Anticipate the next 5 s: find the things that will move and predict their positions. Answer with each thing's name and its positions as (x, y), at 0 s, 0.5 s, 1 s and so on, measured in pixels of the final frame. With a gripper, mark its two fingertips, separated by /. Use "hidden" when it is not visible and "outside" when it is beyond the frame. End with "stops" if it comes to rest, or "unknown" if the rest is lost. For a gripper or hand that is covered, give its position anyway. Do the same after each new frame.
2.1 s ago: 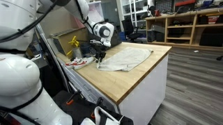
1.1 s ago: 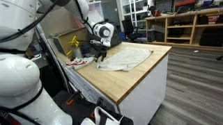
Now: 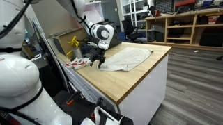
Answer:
gripper: (92, 66)/(99, 67) (92, 70)/(100, 70) (93, 70)/(101, 69) (91, 70)/(99, 69) (92, 69)/(100, 67) (90, 70)/(98, 68) (89, 67)/(98, 65) (90, 67)/(98, 64) (93, 67)/(98, 65) (97, 66)/(97, 66) (99, 62)/(99, 62)

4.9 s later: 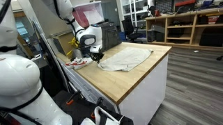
beige printed cloth: (126, 59) (127, 59) (127, 59) (127, 59) (127, 59) (128, 58) (129, 57) stops
gripper: (98, 63)/(99, 63) (102, 58)/(102, 58) (104, 56)/(104, 56) (107, 55)/(107, 55) (109, 52)/(109, 52) (111, 51)/(111, 51) (115, 49)/(115, 49) (118, 49)/(118, 49) (120, 49)/(120, 49) (120, 51)/(122, 48) (118, 51)/(123, 48)

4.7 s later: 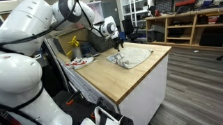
gripper: (119, 51)/(123, 48) (119, 52)/(124, 48) (124, 55)/(128, 52) (125, 61)/(128, 59) (126, 63)/(128, 62) (128, 60)/(128, 60) (129, 57)/(129, 57) (129, 54)/(129, 54) (131, 53)/(131, 53) (135, 51)/(136, 51) (140, 51)/(141, 50)

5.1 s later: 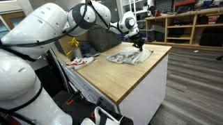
gripper: (142, 50)/(142, 50) (144, 50)/(145, 49) (136, 50)/(141, 47) (126, 48)/(130, 44) (121, 51)/(122, 48) (117, 58)/(115, 55) (117, 59)/(112, 57) (120, 58)/(113, 58) (119, 58)/(112, 59) (118, 61)/(113, 61) (118, 59)/(117, 59)

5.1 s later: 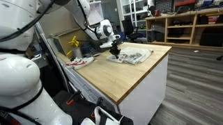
beige printed cloth: (131, 56) (131, 56) (131, 56) (128, 59) (124, 64) (121, 67) (121, 67) (120, 67) (119, 68) stops
gripper: (118, 58)/(118, 58) (120, 61)/(120, 61) (120, 61)/(120, 61) (118, 66)/(118, 66) (113, 72)/(113, 72) (111, 74)/(108, 75) (110, 73)/(109, 74) (109, 74)/(109, 74) (106, 75)/(106, 75) (104, 75)/(103, 75) (114, 64)/(109, 65)

